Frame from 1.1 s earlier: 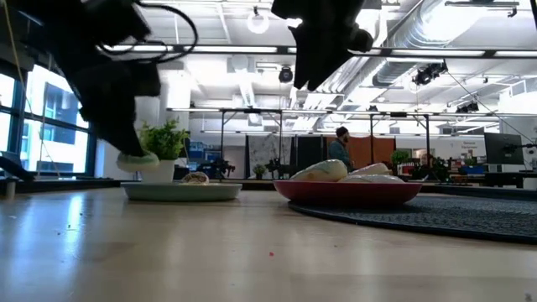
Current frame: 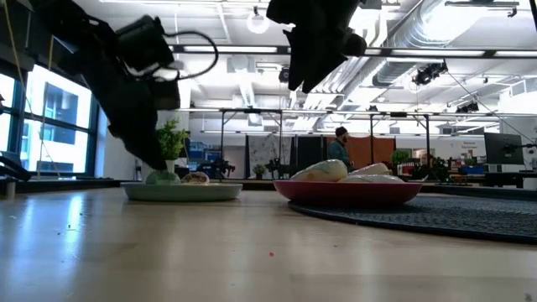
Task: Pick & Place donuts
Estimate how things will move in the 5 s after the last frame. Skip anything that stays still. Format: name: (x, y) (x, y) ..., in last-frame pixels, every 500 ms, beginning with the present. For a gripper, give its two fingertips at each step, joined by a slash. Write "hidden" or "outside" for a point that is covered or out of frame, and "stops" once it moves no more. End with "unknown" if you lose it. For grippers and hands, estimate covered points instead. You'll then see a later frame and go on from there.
robot's left gripper: (163, 174)/(161, 169) (153, 128)/(151, 126) (168, 26)/(160, 24) (165, 18)/(153, 17) outside/(152, 7) (128, 21)/(118, 31) (135, 71)/(124, 85) (132, 89)/(118, 103) stops
robot's right gripper: (295, 91)/(306, 92) (292, 92)/(303, 95) (303, 33)/(308, 42) (376, 28)/(378, 39) outside/(399, 4) (425, 14)/(418, 25) (409, 53)/(407, 61) (410, 58)/(407, 66) (422, 30)/(419, 40) (420, 35)/(417, 44) (420, 35)/(417, 44)

